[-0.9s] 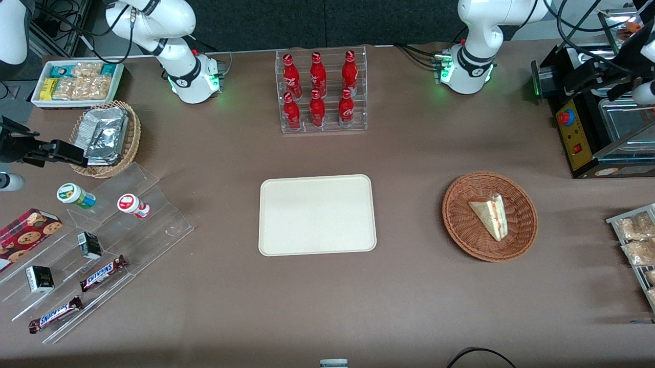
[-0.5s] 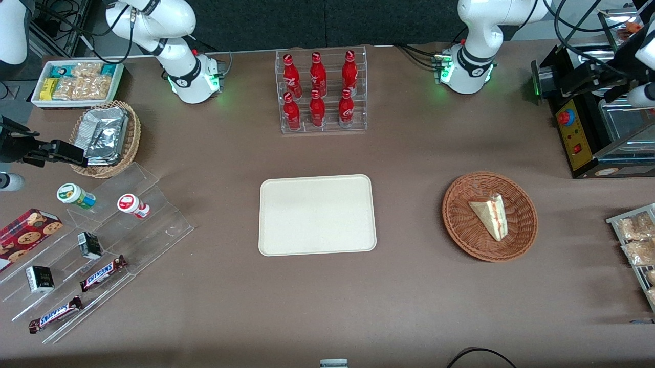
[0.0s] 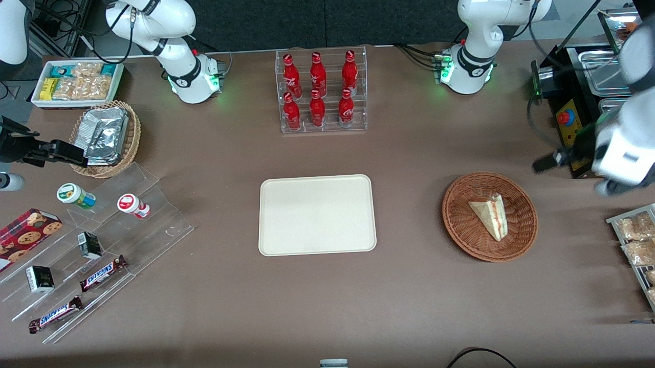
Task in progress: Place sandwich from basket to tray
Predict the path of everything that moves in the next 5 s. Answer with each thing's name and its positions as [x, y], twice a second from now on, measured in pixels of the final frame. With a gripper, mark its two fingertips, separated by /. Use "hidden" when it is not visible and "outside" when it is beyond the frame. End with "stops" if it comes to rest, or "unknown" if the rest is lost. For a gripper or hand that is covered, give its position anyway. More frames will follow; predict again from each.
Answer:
triangular sandwich: [491, 215] [491, 215] [491, 215] [491, 215] [490, 212] [480, 205] [403, 202] [347, 207] [328, 207] stops
gripper: [536, 168]/[571, 155] [506, 214]/[525, 193] [487, 211]/[506, 192] [485, 211]/[505, 193] [488, 212]/[497, 203] [479, 195]/[484, 191] [390, 181]/[395, 179] [331, 189]/[336, 188] [326, 194]/[331, 193] [324, 196]/[330, 195] [317, 198]/[339, 193]

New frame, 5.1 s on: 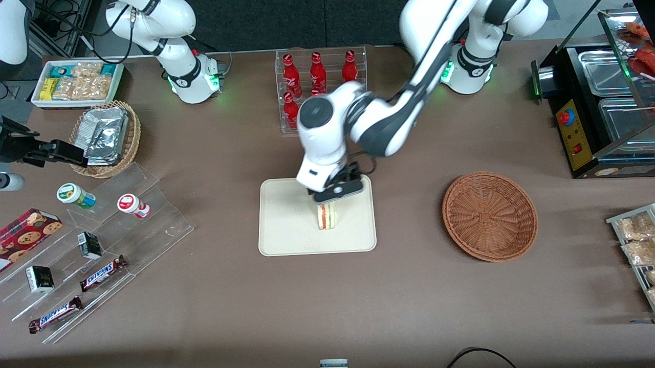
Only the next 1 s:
gripper: [323, 196]/[351, 187] [421, 181]/[455, 161] [514, 143]/[555, 132]

